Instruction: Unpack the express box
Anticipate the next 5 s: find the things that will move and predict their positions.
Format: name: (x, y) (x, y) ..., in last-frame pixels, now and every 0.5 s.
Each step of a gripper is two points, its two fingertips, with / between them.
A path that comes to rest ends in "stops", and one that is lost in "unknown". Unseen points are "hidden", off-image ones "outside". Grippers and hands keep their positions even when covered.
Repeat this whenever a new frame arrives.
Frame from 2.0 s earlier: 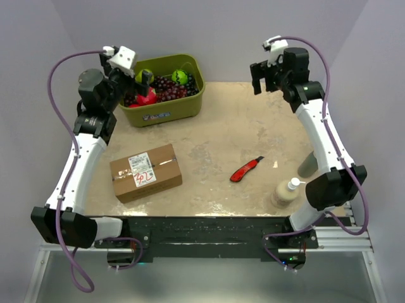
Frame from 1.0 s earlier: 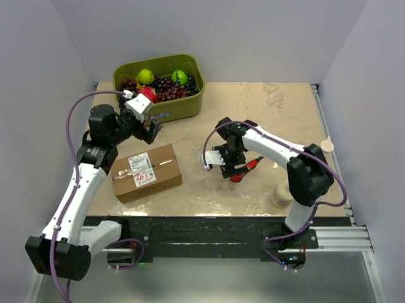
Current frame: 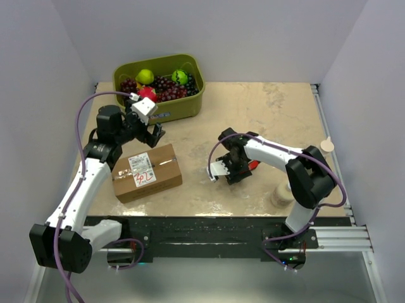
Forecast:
red utility knife: (247, 169) hidden hidden (223, 172) (223, 172) (222, 172) hidden (220, 159) (220, 158) (223, 150) (229, 133)
robot's left gripper: (147, 116)/(165, 131) (148, 118)/(166, 133) (150, 123)/(166, 137) (151, 121)/(168, 135) (151, 122)/(167, 135) (151, 128)/(167, 141) (151, 129)/(167, 142) (152, 128)/(164, 149) (186, 148)/(188, 172) (205, 145)/(211, 167) (221, 134)/(230, 153)
robot's right gripper: (242, 177)/(234, 164) (238, 175)/(233, 168) (233, 180)/(216, 169) (211, 145)/(220, 123) (221, 193)/(239, 185) (212, 189)/(227, 182) (215, 183)/(225, 179) (221, 167)/(228, 161) (218, 161)/(219, 159) (233, 138)/(235, 137) (233, 130)/(234, 131)

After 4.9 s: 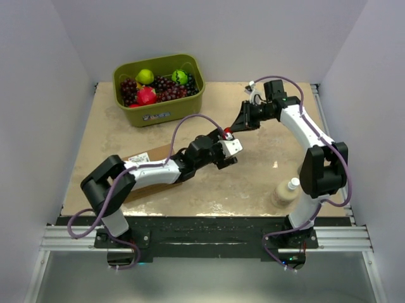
red utility knife: (229, 133) (231, 133) (232, 134) (232, 134) (233, 133) (224, 136) (221, 149) (219, 154) (218, 154) (218, 152) (217, 149)
robot's left gripper: (223, 135)/(233, 154) (217, 134)/(224, 147) (215, 143)/(215, 143) (212, 134)/(218, 151) (221, 131)/(224, 142) (219, 135)/(221, 141) (218, 151)/(218, 157) (216, 158)/(214, 164) (216, 158)/(215, 163) (216, 155)/(215, 161) (210, 149)/(210, 154)
robot's right gripper: (231, 130)/(232, 130) (238, 132)/(240, 133) (239, 133)/(240, 134) (245, 132)/(246, 133) (243, 131)/(244, 132) (242, 125)/(245, 128) (235, 152)/(235, 128) (235, 159)/(230, 139) (228, 157)/(226, 150) (229, 154)/(228, 150) (229, 149)/(229, 146)

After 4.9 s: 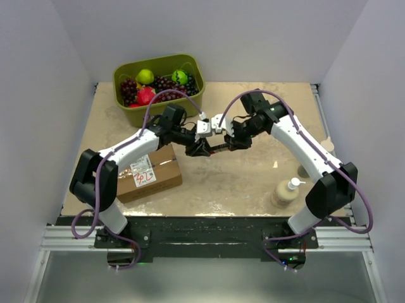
red utility knife: (216, 149) (218, 152) (214, 139) (216, 131) (217, 130) (218, 130) (218, 130) (218, 132) (218, 131) (219, 119) (218, 109)
robot's left gripper: (211, 148)/(210, 154) (211, 151)/(211, 155) (208, 144)/(208, 147) (214, 134)/(214, 137) (216, 133)/(216, 135) (216, 133)/(216, 134) (218, 132)/(218, 134) (217, 136)/(217, 137) (218, 136)/(217, 138) (197, 113)/(202, 128) (108, 123)/(122, 136)
robot's right gripper: (230, 149)/(229, 146) (228, 153)/(230, 139) (224, 143)/(228, 131) (225, 128)/(227, 122) (223, 126)/(224, 121) (218, 128)/(219, 123) (218, 125)/(219, 122) (218, 129)/(219, 127) (219, 130)/(219, 128) (219, 110)/(220, 108) (220, 105)/(222, 102)

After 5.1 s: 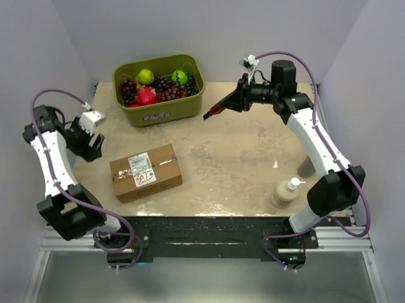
cardboard shipping box: (146, 172) (146, 172) (172, 162) (173, 162) (173, 162) (174, 164) (176, 165) stops
red utility knife: (218, 109) (223, 105) (223, 107) (207, 106) (184, 107) (174, 119) (165, 132) (158, 140) (161, 145) stops
robot's left gripper: (89, 143)/(102, 154) (112, 167)/(119, 182) (146, 141)/(151, 155) (131, 140)/(146, 149) (144, 155)/(153, 158) (144, 160)/(152, 161) (145, 161)/(151, 161) stops
robot's right gripper: (221, 104)/(222, 102) (223, 101)/(225, 98) (223, 103)/(225, 101) (207, 103)/(210, 100) (177, 113)/(179, 109) (170, 133)/(172, 129) (155, 140)/(157, 136) (154, 143)/(156, 138) (158, 146)/(159, 141) stops

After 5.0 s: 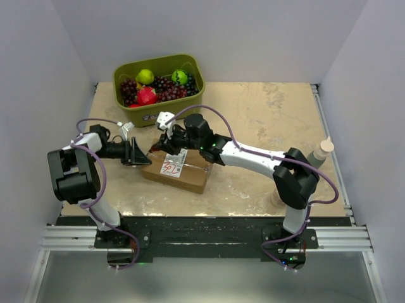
red utility knife: (159, 146) (160, 144) (160, 143) (159, 144) (158, 146) (158, 146) (158, 147) (159, 148) (166, 150) (173, 153) (178, 156)
robot's right gripper: (156, 147)/(158, 143) (156, 145)/(158, 141) (156, 144)/(157, 140) (155, 145)/(156, 141) (155, 147)/(156, 143) (155, 148)/(156, 144) (156, 148)/(157, 144) (157, 149)/(159, 145) (163, 150)/(165, 146) (169, 153)/(171, 149) (176, 156)/(177, 152)

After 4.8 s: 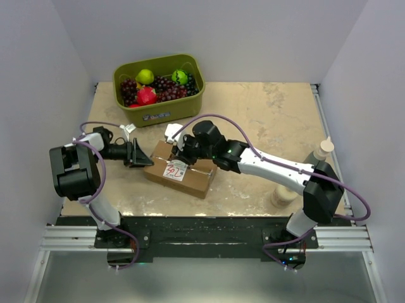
cardboard shipping box: (180, 169) (181, 170) (183, 172) (184, 172) (185, 170) (186, 170) (186, 169) (190, 167) (195, 166) (200, 166) (203, 166)
red utility knife: (177, 155) (182, 158) (187, 161) (190, 162) (189, 159) (189, 158) (189, 158) (194, 156) (202, 153) (207, 154) (210, 154)
robot's left gripper: (149, 165)/(153, 163) (150, 166)/(153, 164) (150, 167)/(153, 164) (147, 162)/(153, 161) (155, 124)/(164, 133) (166, 135)/(174, 143) (166, 141)/(173, 147) (167, 143)/(173, 147) (170, 143)/(174, 147) (167, 129)/(174, 145) (187, 151)/(188, 168)
robot's right gripper: (175, 156)/(176, 151) (180, 159)/(181, 154) (187, 163)/(188, 158) (189, 164)/(189, 160) (187, 161)/(187, 156) (187, 160)/(188, 155) (188, 160)/(188, 155) (192, 158)/(193, 153) (201, 154)/(202, 150) (207, 155)/(208, 151) (208, 155)/(208, 151)

